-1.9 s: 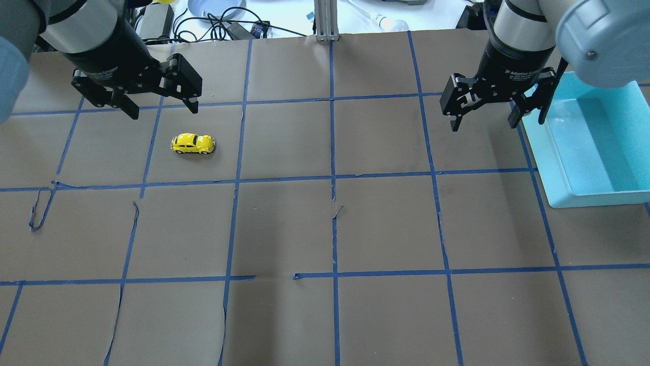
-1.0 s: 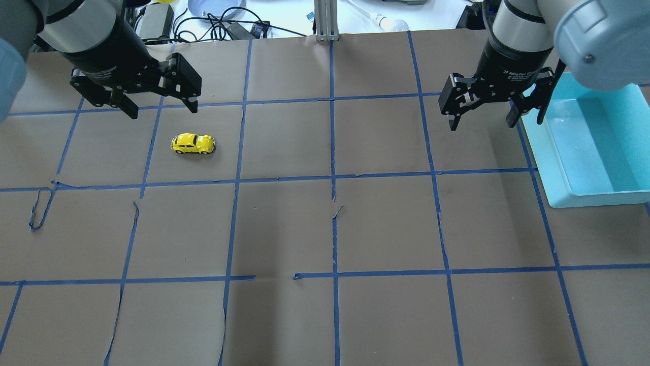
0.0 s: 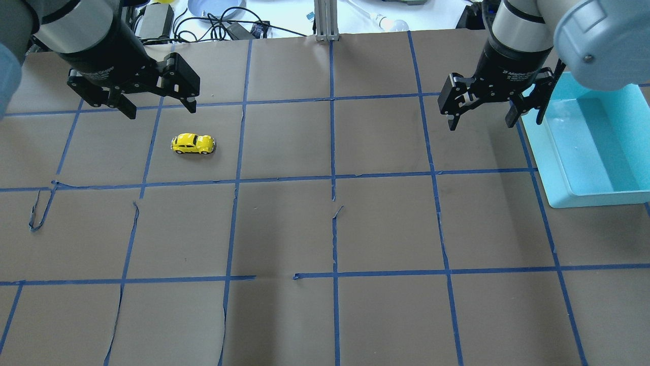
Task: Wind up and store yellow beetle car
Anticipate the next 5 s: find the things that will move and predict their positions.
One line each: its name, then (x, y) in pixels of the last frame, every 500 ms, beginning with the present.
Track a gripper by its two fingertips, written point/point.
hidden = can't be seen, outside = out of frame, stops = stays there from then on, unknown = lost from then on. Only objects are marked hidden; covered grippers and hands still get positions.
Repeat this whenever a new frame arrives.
robot's left gripper: (138, 115)/(193, 108) (138, 115)/(192, 108) (138, 115)/(193, 108) (138, 115)/(192, 110) (136, 114)/(190, 112) (133, 116)/(182, 123) (145, 127)/(177, 150) (159, 118)/(164, 152) (174, 125)/(173, 157) (186, 116)/(180, 147) (189, 116)/(183, 146)

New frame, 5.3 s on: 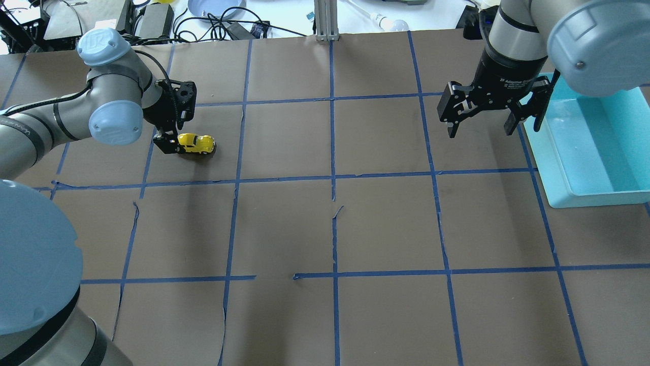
yellow toy beetle car: (193, 144) (193, 144) (193, 144) (193, 144) (194, 147) (186, 148) (177, 148) (168, 149) (156, 151) (144, 153) (150, 154)
robot's left gripper: (186, 122)/(182, 151) (189, 128)/(186, 154) (191, 130)/(189, 155) (192, 133)/(191, 153) (193, 139)/(192, 153) (190, 138)/(189, 152) (182, 140)/(180, 154) (167, 142)/(165, 156) (150, 144)/(148, 158) (135, 147)/(132, 161) (129, 143)/(125, 164)

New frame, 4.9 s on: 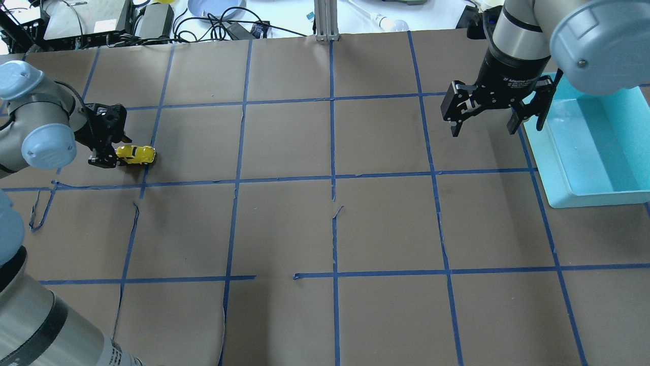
yellow toy beetle car: (134, 155) (235, 153) (336, 152) (399, 152) (454, 153) (505, 154) stops
robot's left gripper: (129, 146)/(126, 163) (126, 135)/(121, 165) (128, 134)/(123, 164) (132, 130)/(128, 161) (165, 99)/(173, 129) (174, 73)/(195, 96) (180, 67)/(211, 84) (178, 62)/(210, 79) (175, 69)/(213, 78) (157, 78)/(201, 82) (156, 96)/(204, 96)
robot's right gripper: (457, 133)/(508, 130) (457, 132)/(509, 130) (460, 132)/(512, 130) (465, 134)/(518, 130) (462, 135)/(513, 129) (460, 132)/(496, 111) (488, 136)/(505, 108) (508, 144)/(515, 114) (509, 153)/(512, 123) (509, 165)/(511, 136) (508, 167)/(510, 146)

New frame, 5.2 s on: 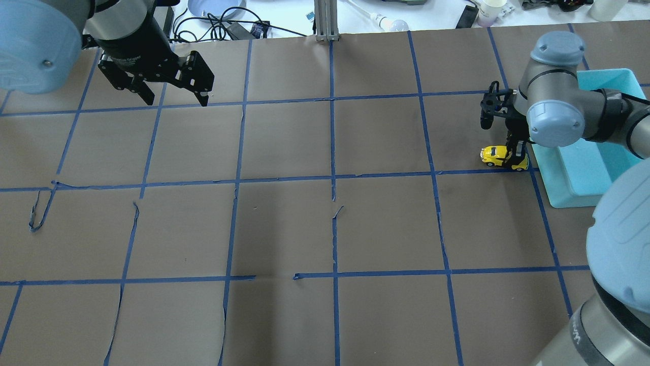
yellow toy beetle car: (504, 157) (499, 133) (532, 117) (588, 105) (605, 125) (594, 143) (589, 147) stops
robot's left gripper: (155, 102)/(204, 102) (147, 111)/(199, 110) (150, 119)/(202, 115) (149, 121)/(201, 116) (148, 121)/(200, 116) (146, 121)/(199, 116) (148, 123)/(200, 118) (146, 123)/(198, 118) (145, 125)/(196, 119) (147, 129)/(198, 123) (148, 130)/(199, 124)
robot's right gripper: (508, 163)/(509, 150) (502, 144)/(504, 130) (522, 113)/(524, 97) (593, 111)/(593, 96) (611, 131)/(609, 117) (600, 148)/(598, 133) (606, 139)/(610, 111) (603, 119)/(633, 95) (567, 103)/(619, 99) (512, 107)/(565, 104) (467, 114)/(520, 111)

